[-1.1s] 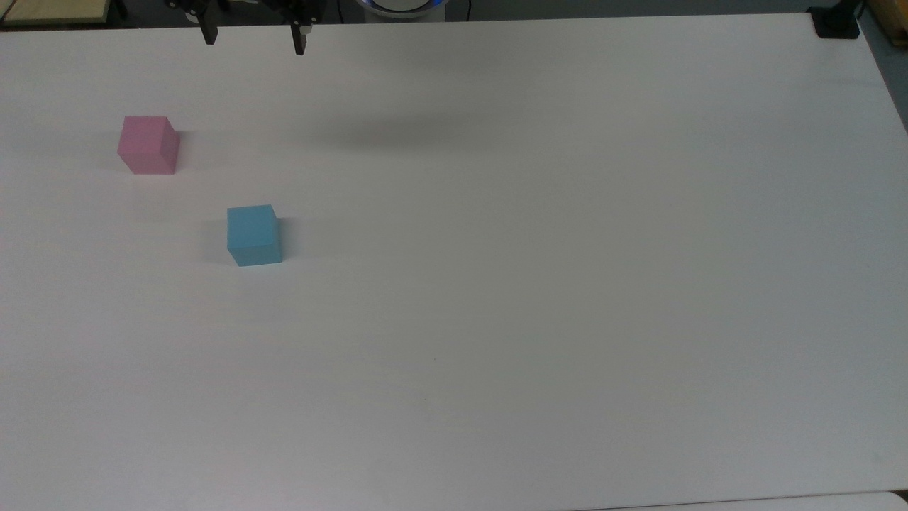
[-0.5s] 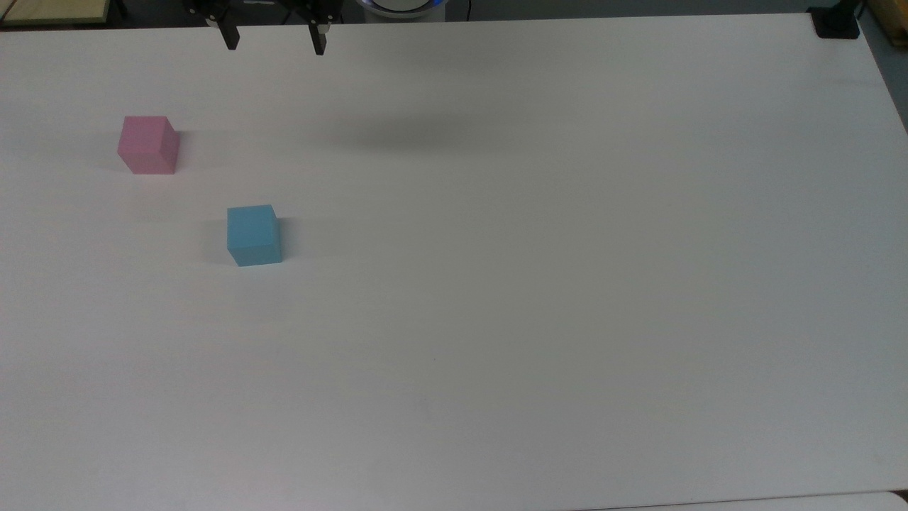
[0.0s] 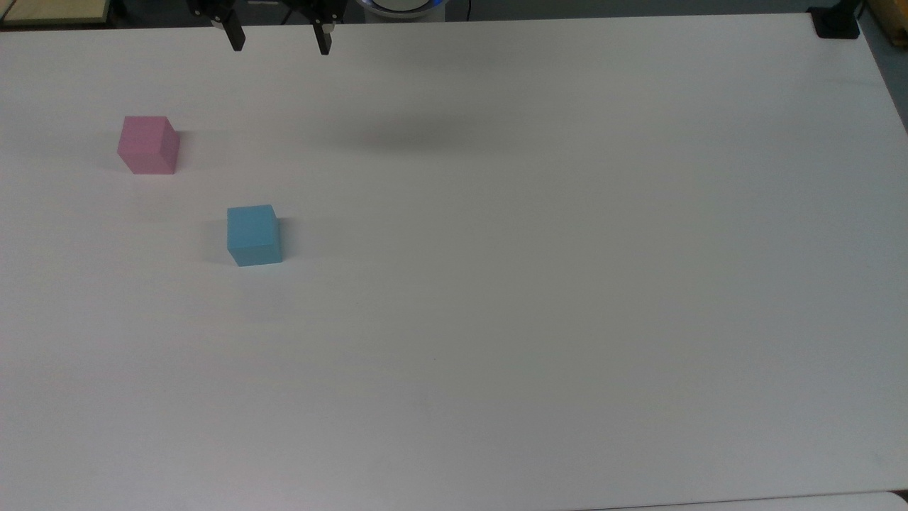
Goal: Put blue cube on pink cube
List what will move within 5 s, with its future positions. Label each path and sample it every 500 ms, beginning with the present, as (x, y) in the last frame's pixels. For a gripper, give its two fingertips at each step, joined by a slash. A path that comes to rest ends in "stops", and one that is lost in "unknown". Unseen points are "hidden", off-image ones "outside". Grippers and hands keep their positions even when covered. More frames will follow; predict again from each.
blue cube: (254, 236) (254, 236) (254, 236) (254, 236) (254, 236) (254, 236) (254, 236) (256, 237) (249, 235) (201, 186) (140, 120)
gripper: (240, 32)/(320, 30) (252, 19)/(331, 16) (262, 10)/(343, 6) (216, 30)/(295, 21) (194, 127)/(265, 115) (208, 196)/(276, 189) (219, 227)/(284, 221) (223, 232)/(280, 227) (244, 235)/(279, 235) (187, 180)/(225, 182) (110, 98)/(148, 100)

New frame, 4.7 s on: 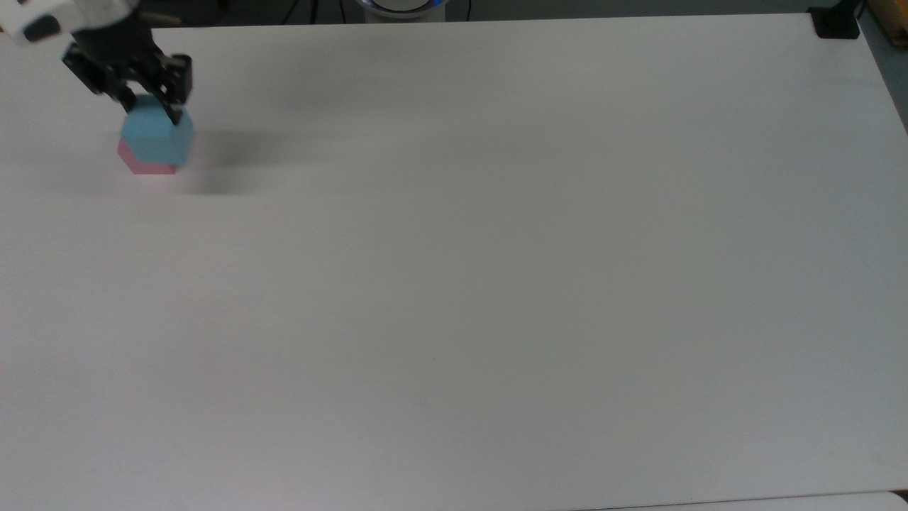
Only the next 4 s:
blue cube: (156, 131) (124, 109) (123, 115) (131, 116) stops
gripper: (137, 120)/(175, 123) (100, 96)/(137, 98) (104, 114)/(140, 117) (113, 115)/(148, 117) (101, 109)/(151, 112) (84, 91)/(148, 96) outside outside outside

